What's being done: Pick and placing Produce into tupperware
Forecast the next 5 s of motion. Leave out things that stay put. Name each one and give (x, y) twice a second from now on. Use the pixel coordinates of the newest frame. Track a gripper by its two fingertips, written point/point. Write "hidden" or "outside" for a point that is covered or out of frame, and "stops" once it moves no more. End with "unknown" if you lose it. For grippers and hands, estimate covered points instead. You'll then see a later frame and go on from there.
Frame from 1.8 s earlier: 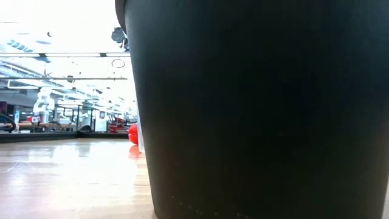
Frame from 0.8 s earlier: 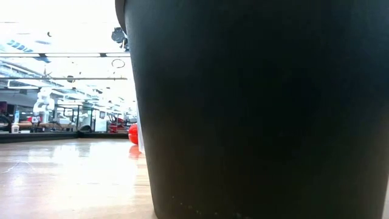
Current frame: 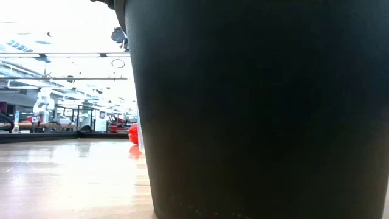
robot's left gripper: (152, 9)/(152, 9) (141, 19)/(141, 19) (123, 32)/(123, 32) (117, 44)/(117, 44) (112, 60)/(112, 60) (110, 65)/(109, 65) stops
robot's right gripper: (291, 62)/(291, 62) (291, 62)/(291, 62) (290, 62)/(290, 62) (290, 63)/(290, 63) (290, 63)/(290, 63) (290, 63)/(290, 63) (290, 53)/(289, 56) (280, 53)/(286, 58) (276, 65)/(273, 69) (276, 109)/(271, 110) (277, 110)/(264, 111)

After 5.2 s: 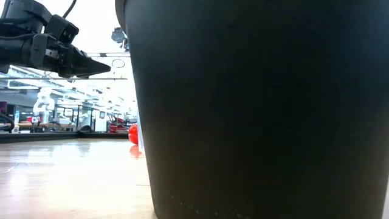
robot's right gripper: (281, 114)/(264, 113) (276, 114)/(254, 110) (281, 125)/(259, 119) (282, 132)/(259, 125) (285, 148)/(261, 141) (282, 148)/(263, 143) (271, 137)/(256, 132) (263, 120)/(250, 117) (256, 96)/(245, 95) (253, 60)/(247, 62) (243, 10)/(243, 20)

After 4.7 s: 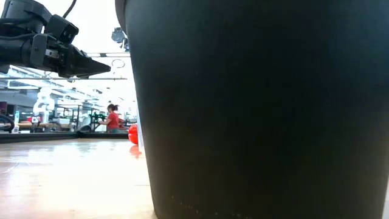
robot's right gripper: (247, 42)/(245, 47) (251, 3)/(251, 14) outside outside/(281, 13) (283, 19)/(279, 33) (281, 27)/(278, 40) (275, 25)/(272, 38) (250, 25)/(246, 39) (228, 44)/(223, 58) (215, 44)/(209, 58) (209, 58)/(201, 71)

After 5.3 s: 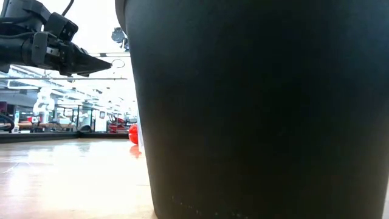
robot's right gripper: (220, 67)/(207, 75) (215, 73)/(202, 73) (197, 82)/(185, 81) (213, 103)/(199, 102) (203, 77)/(198, 85) (202, 93)/(202, 102) (198, 88)/(200, 98) (201, 99)/(201, 106) (206, 101)/(205, 108) (210, 112)/(209, 116) (213, 124)/(211, 128)

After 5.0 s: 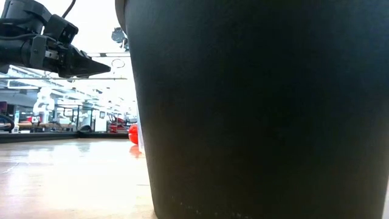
robot's right gripper: (213, 124)/(211, 128) (213, 126)/(211, 129) (218, 129)/(216, 132) (219, 129)/(216, 132) (220, 130)/(215, 132) (229, 135)/(220, 134) (228, 134)/(220, 134) (230, 135)/(220, 134) (224, 137)/(215, 136) (229, 146)/(220, 144) (230, 146)/(220, 144)

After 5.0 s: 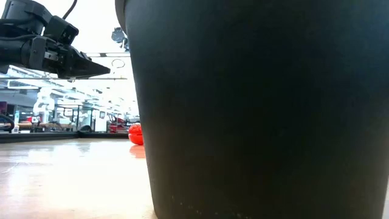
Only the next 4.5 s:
robot's right gripper: (230, 146)/(220, 144) (230, 146)/(220, 144) (228, 143)/(217, 141) (227, 133)/(216, 132) (222, 123)/(212, 123) (219, 121)/(212, 120) (214, 114)/(213, 114) (217, 107)/(216, 107) (221, 55)/(221, 55) (227, 14)/(227, 14)

